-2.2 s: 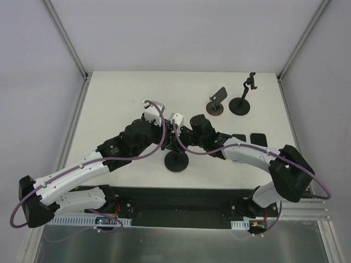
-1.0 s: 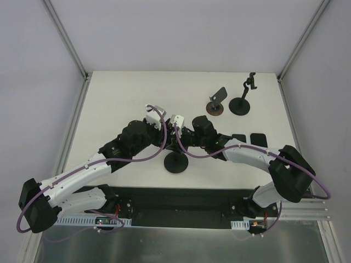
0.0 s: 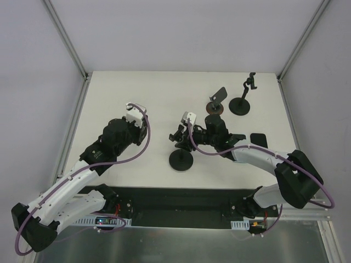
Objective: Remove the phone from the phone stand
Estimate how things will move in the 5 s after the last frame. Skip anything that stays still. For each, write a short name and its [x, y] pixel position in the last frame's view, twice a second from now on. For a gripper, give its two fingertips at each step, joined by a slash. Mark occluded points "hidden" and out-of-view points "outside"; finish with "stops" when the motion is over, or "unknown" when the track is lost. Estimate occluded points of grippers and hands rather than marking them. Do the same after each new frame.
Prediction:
black phone: [142, 131] [137, 133] [135, 135] [140, 136] [142, 135] [143, 136] [145, 136] hidden hidden [209, 144] [216, 147]
black clamp phone stand with round base: [180, 150] [186, 128] [192, 110] [196, 102] stops
robot's left gripper: [142, 125]/[144, 126] [131, 126]/[133, 126] [133, 129]/[135, 130] [137, 131]/[139, 131] [138, 129]/[139, 129] [139, 133]/[140, 132] [140, 133]/[141, 132] [130, 134]/[145, 124] [106, 113]/[129, 113] [107, 120]/[130, 124] [106, 120]/[129, 123]
robot's right gripper: [175, 144]/[177, 140] [181, 130]/[185, 127] [192, 97]/[196, 95] [190, 98]/[206, 91] [168, 125]/[182, 108] [148, 156]/[157, 136] [148, 143]/[151, 137] [151, 142]/[152, 141] [179, 139]/[180, 138] [208, 149]/[209, 149] [215, 151]/[216, 152]

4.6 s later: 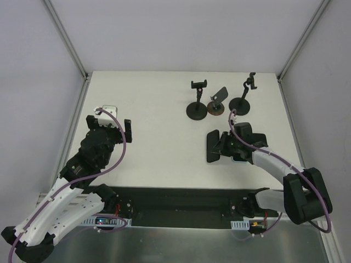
black phone: [213, 146] [217, 147] [219, 149] stops
robot's left gripper: [105, 120]/[129, 123] [106, 120]/[129, 123] [105, 119]/[129, 123] [104, 119]/[128, 122] [104, 119]/[128, 122] [104, 119]/[128, 122] [103, 119]/[127, 122] [103, 119]/[126, 121] [93, 119]/[117, 118] [73, 127]/[97, 120] [66, 132]/[89, 123]
robot's right gripper: [212, 150]/[213, 151] [216, 151]/[217, 152] [216, 148]/[228, 152] [213, 146]/[230, 146] [211, 148]/[229, 147] [212, 149]/[226, 147] [213, 146]/[227, 145] [212, 146]/[228, 145] [216, 128]/[235, 128] [267, 121]/[292, 127] [267, 131]/[292, 137]

